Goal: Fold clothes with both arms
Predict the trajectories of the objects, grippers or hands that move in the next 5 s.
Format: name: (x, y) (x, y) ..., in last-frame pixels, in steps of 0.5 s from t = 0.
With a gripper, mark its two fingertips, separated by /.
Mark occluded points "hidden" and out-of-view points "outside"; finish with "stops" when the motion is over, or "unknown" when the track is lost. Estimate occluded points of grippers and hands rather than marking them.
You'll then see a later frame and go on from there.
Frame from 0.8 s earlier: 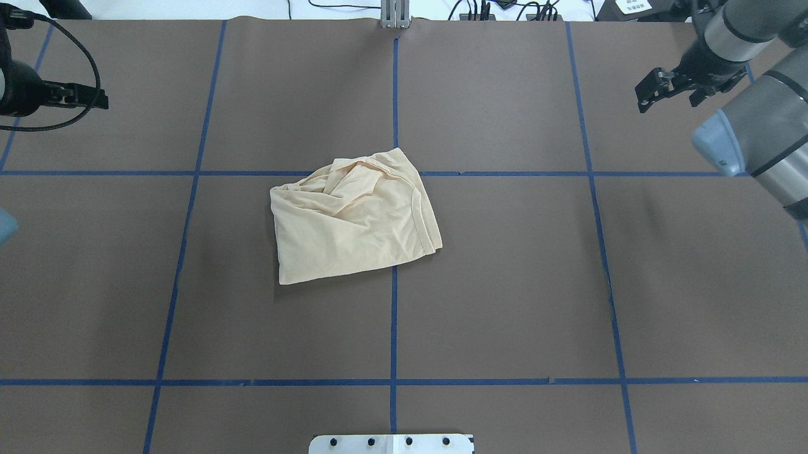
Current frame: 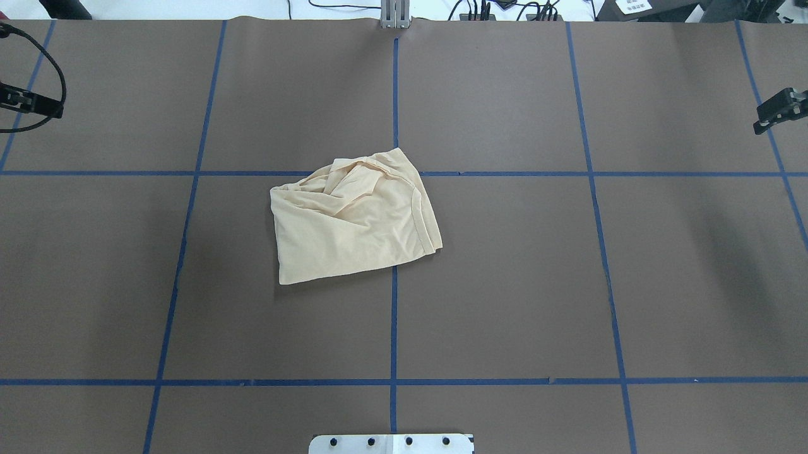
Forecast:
robot's left gripper: outside/(30, 111) outside outside outside outside outside outside outside outside outside outside
robot's right gripper: (771, 141)/outside outside outside outside outside stops

